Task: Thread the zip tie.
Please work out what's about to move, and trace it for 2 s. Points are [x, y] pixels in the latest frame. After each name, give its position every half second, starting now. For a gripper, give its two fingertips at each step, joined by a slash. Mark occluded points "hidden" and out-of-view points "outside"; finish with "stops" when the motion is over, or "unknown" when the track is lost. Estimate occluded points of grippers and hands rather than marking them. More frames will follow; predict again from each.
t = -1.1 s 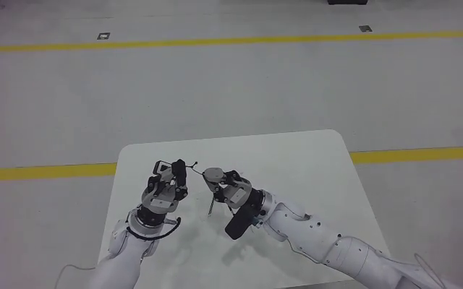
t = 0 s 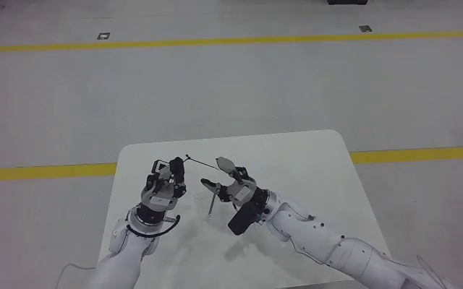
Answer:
robot's right gripper: [202, 178]/[218, 158] [207, 190]/[241, 148] [228, 190]/[261, 150] [239, 188]/[270, 150] [262, 177]/[288, 154]

